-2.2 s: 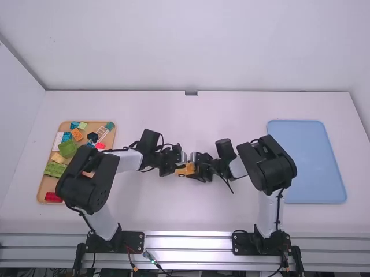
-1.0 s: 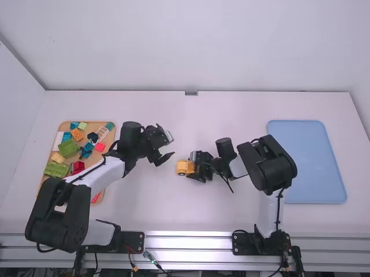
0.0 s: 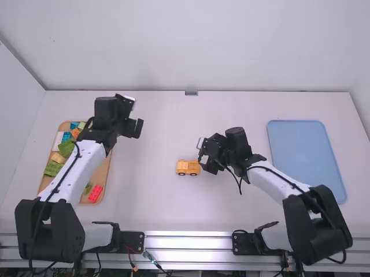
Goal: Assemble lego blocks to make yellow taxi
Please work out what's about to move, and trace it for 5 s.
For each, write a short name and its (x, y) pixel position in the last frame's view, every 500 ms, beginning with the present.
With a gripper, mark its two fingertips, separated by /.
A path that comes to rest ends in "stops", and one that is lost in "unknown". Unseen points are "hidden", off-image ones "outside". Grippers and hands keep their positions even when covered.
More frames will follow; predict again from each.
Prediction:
robot's left gripper: (117, 115)/(141, 122) (59, 141)/(84, 131) (41, 157)/(61, 139) (41, 155)/(58, 137) (42, 155)/(51, 142) (47, 158)/(54, 149) (49, 160)/(56, 152) (52, 160)/(57, 154) (53, 160)/(59, 153) (54, 163)/(62, 155) (57, 162)/(61, 157)
robot's right gripper: (200, 162)/(207, 140) (206, 145)/(220, 124) (202, 142)/(216, 122) (202, 142)/(217, 121) (202, 142)/(217, 122) (203, 144)/(217, 123) stops

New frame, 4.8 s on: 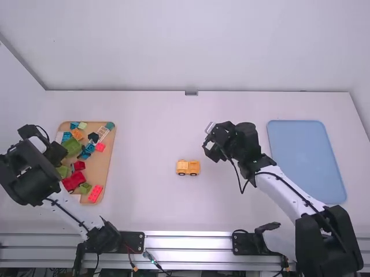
yellow lego brick: hidden hidden (57, 148) hidden hidden (199, 147) (214, 165) stops
robot's left gripper: (56, 164)/(63, 156) (57, 162)/(61, 157) (52, 152)/(56, 147) (71, 119)/(77, 116) (158, 119)/(163, 123) (200, 146)/(202, 151) (212, 162)/(213, 168) (213, 156)/(215, 176) (204, 135)/(209, 156) (168, 112)/(181, 130) (131, 115)/(154, 125)
robot's right gripper: (203, 146)/(217, 125) (203, 145)/(217, 125) (203, 145)/(217, 125) (202, 140)/(218, 120) (221, 136)/(244, 122) (239, 147)/(269, 137) (242, 152)/(272, 143) (243, 152)/(274, 143) (247, 144)/(278, 137) (226, 150)/(246, 133) (218, 164)/(224, 143)

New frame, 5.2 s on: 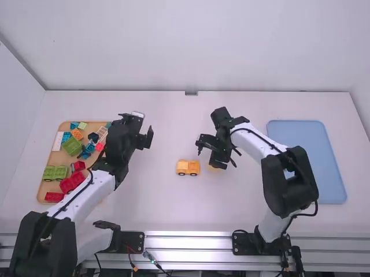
robot's right gripper: (215, 166)/(219, 145) (214, 175)/(217, 154) (212, 175)/(215, 154) (214, 173)/(216, 159) (214, 173)/(216, 160) (214, 173)/(216, 162) (215, 172)/(216, 163) (215, 171)/(217, 163) (212, 172)/(215, 163) stops

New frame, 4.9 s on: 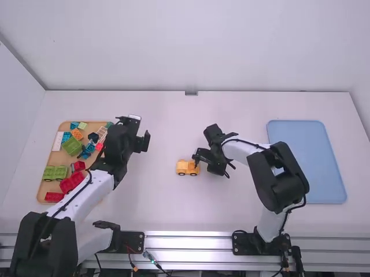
robot's right gripper: (214, 171)/(215, 165) (210, 169)/(213, 164) (213, 169)/(218, 167) (217, 163)/(222, 167) (217, 158)/(222, 174) (218, 160)/(220, 171) (219, 161)/(220, 170) (216, 159)/(218, 174) (217, 157)/(222, 178) (204, 131)/(226, 137) (206, 130)/(222, 115)

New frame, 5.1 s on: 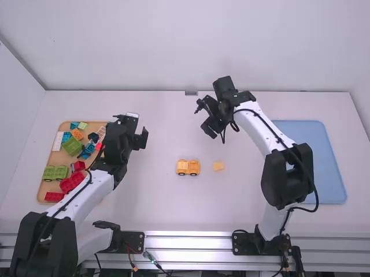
robot's left gripper: (118, 123)/(142, 128) (151, 127)/(165, 147) (175, 136)/(178, 160) (182, 140)/(182, 163) (182, 139)/(182, 163) (182, 139)/(183, 162) (182, 139)/(183, 162) (182, 139)/(183, 162) (182, 140)/(183, 164) (189, 148)/(188, 172) (188, 150)/(187, 174)
robot's right gripper: (206, 132)/(221, 115) (206, 144)/(210, 123) (213, 156)/(211, 135) (215, 166)/(213, 145) (217, 175)/(214, 153) (215, 175)/(213, 154) (218, 172)/(218, 157) (218, 171)/(218, 160) (218, 170)/(217, 163) (216, 172)/(215, 160) (213, 173)/(212, 164)

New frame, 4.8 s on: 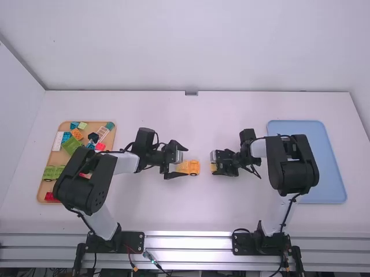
yellow lego brick: (215, 167) (215, 167) (215, 164) (209, 163) (201, 162) (196, 161) stops
robot's left gripper: (188, 151)/(187, 174) (187, 151)/(187, 174) (187, 154)/(187, 176) (188, 156)/(188, 177) stops
robot's right gripper: (213, 173)/(212, 164) (214, 171)/(214, 162) (213, 170)/(213, 163) (207, 165)/(207, 159) (197, 164)/(197, 157) (195, 164)/(195, 158) (195, 165)/(195, 158) (194, 164)/(195, 157) (195, 165)/(195, 158) (195, 167)/(195, 161) (194, 163)/(194, 157)

